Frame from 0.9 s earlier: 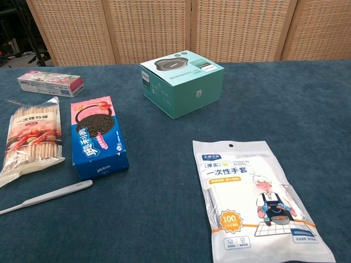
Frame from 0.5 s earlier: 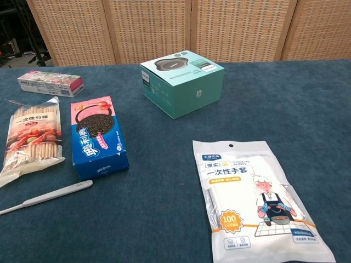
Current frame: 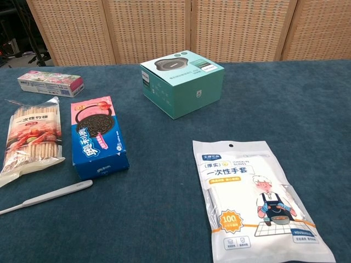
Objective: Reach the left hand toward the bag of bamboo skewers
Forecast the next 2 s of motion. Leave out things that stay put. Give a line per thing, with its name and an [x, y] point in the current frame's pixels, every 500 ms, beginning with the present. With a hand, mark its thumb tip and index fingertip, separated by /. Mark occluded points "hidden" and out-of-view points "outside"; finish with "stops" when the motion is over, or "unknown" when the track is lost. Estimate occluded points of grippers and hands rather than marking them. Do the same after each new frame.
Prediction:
left robot hand: outside outside outside [0, 107]/[20, 83] [0, 148]/[30, 124]

